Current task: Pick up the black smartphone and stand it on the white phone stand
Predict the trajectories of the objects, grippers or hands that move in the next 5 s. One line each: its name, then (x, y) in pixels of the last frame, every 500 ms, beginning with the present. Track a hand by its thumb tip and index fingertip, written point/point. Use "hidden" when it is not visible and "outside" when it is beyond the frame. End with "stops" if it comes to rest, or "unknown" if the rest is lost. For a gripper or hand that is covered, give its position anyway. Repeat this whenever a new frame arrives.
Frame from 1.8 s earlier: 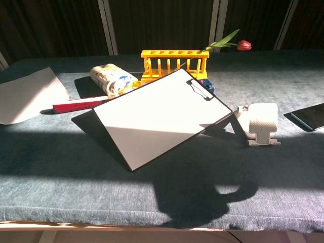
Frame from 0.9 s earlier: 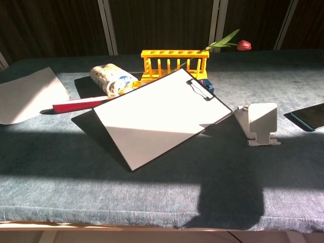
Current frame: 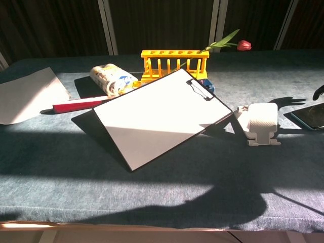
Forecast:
black smartphone: (322, 115) (322, 114) (321, 114) (319, 105) (312, 83) (295, 56) (275, 57) (266, 75) (269, 83) (273, 87) (267, 95)
five-fingered robot hand: (323, 119)/(314, 99) (323, 120)/(314, 102) (323, 120)/(315, 104) (323, 111)/(312, 94) (323, 86)/(302, 67) (313, 50)/(276, 26) (292, 47)/(242, 21) (283, 66)/(232, 43) (285, 77)/(237, 53) (289, 82)/(241, 58) (283, 92)/(234, 68)

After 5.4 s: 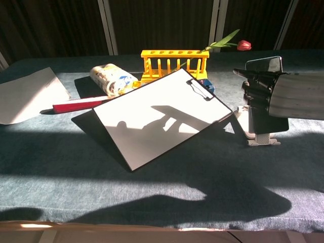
black smartphone: (267, 96) (269, 103) (265, 107) (265, 107) (265, 107) (264, 107) (264, 107) stops
white phone stand: (259, 124) (257, 123) (257, 123) (256, 123) (255, 122) (254, 122) (254, 123) (252, 122) stops
five-fingered robot hand: (283, 93)/(233, 71) (285, 101)/(233, 82) (281, 106)/(229, 87) (282, 106)/(229, 88) (284, 105)/(234, 84) (283, 108)/(232, 88) (283, 114)/(231, 94) (281, 115)/(229, 95) (278, 114)/(226, 94) (279, 113)/(228, 91) (290, 106)/(254, 69)

